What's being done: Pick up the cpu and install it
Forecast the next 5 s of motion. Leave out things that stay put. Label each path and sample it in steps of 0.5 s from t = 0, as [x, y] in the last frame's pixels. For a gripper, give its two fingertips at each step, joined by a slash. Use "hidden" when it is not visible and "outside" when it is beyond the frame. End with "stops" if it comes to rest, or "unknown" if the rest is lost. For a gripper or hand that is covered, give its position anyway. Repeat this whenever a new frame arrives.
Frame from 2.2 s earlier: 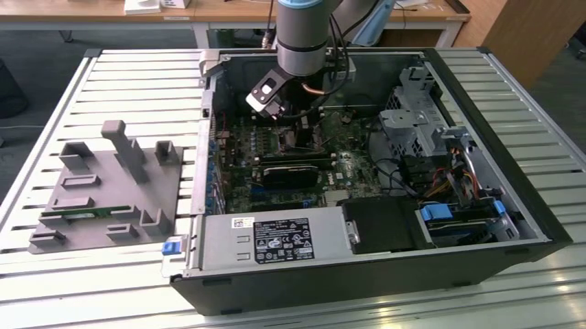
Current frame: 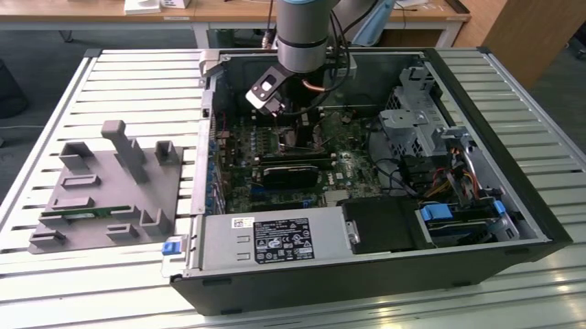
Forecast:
gripper: [300, 151]/[297, 132] [300, 148]/[297, 131] [300, 144]/[298, 134] [299, 140]/[298, 138] [299, 138]/[299, 138] stops

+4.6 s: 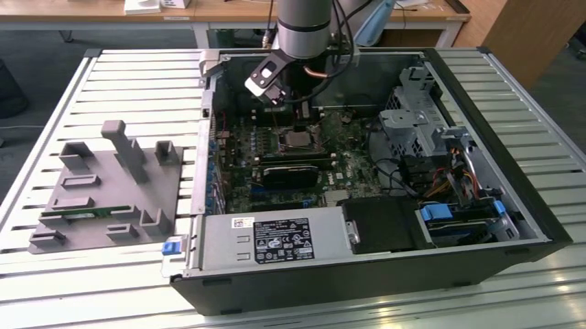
gripper: [299, 134]/[299, 134] [299, 134]/[299, 133] [299, 132]/[299, 132] [300, 129]/[300, 129] [300, 123]/[300, 123] [301, 118]/[301, 118] [301, 120]/[301, 120] [301, 123]/[301, 123] [306, 123]/[306, 122] [312, 122]/[312, 122] [315, 122]/[315, 122]

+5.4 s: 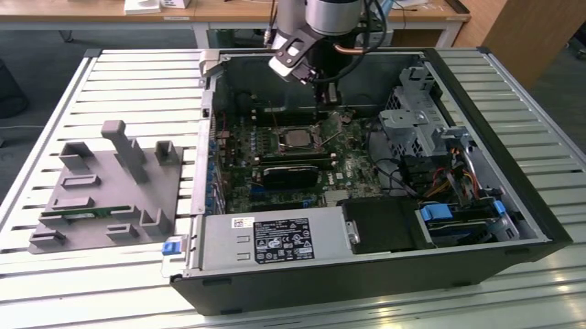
gripper: [320, 123]/[320, 122] [322, 123]/[321, 122] [326, 122]/[326, 122] [331, 122]/[331, 122] [332, 122]/[332, 122] [332, 122]/[332, 122] [333, 123]/[333, 122] [334, 123]/[334, 122] [337, 122]/[337, 122] [340, 121]/[340, 121] [343, 120]/[343, 120]

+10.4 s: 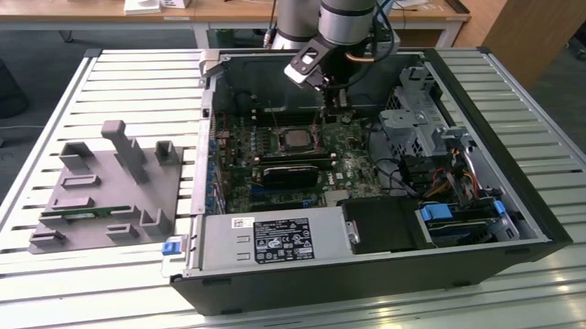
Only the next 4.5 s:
metal CPU socket retention frame: [318, 126] [316, 126] [314, 127] [312, 127] [310, 127] [308, 128] [307, 128] [305, 130] [302, 132] [300, 133]
gripper: [329, 125]/[329, 125] [328, 126]/[328, 125] [326, 127]/[325, 126] [323, 128]/[323, 128] [321, 131]/[321, 131] [316, 132]/[316, 132] [313, 132]/[313, 132] [312, 132]/[312, 132] [307, 133]/[307, 132] [302, 133]/[302, 133]

